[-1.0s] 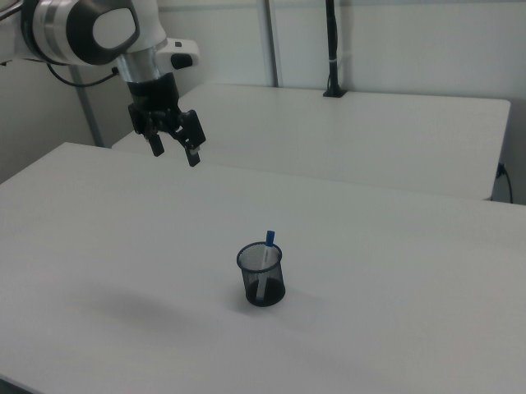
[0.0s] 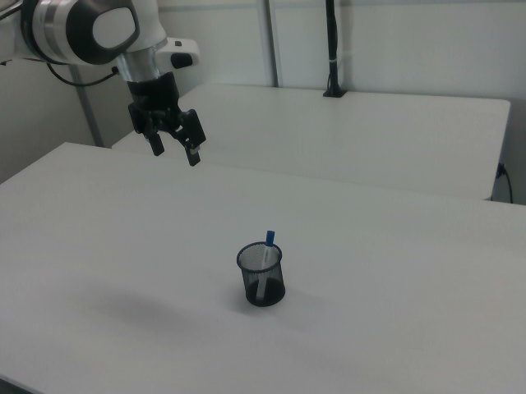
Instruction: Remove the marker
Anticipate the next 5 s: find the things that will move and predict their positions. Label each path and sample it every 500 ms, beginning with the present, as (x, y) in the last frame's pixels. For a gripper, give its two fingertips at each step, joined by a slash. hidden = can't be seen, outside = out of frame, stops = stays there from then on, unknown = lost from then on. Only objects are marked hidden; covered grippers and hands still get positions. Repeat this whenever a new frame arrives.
blue and white marker: (265, 265) (265, 265) (265, 265) (265, 265) (265, 265) (267, 261) (259, 252) (226, 235) (197, 223) (196, 238) (195, 254)
gripper: (195, 163)/(163, 154) (211, 162)/(173, 156) (253, 176)/(212, 177) (279, 209)/(241, 210) (295, 239)/(262, 238) (280, 240)/(274, 239) (280, 215)/(273, 214) (267, 170)/(260, 170) (207, 196)/(200, 195) (196, 231)/(190, 229) (203, 241)/(197, 239)

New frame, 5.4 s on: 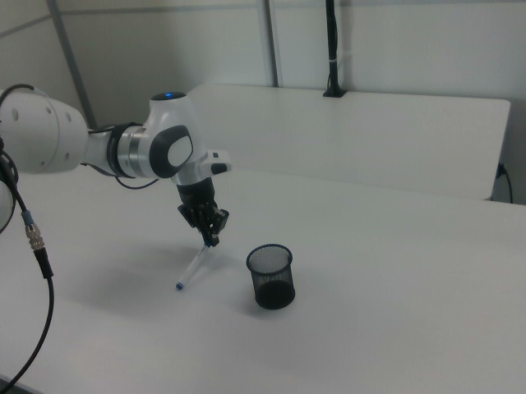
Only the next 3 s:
blue and white marker: (194, 264) (200, 268) (201, 267) (203, 267) stops
gripper: (216, 244)/(210, 243) (221, 249)/(215, 248) (231, 233)/(205, 226) (216, 198)/(188, 192) (185, 177)/(158, 168) (188, 174)/(157, 164) (200, 167)/(165, 160)

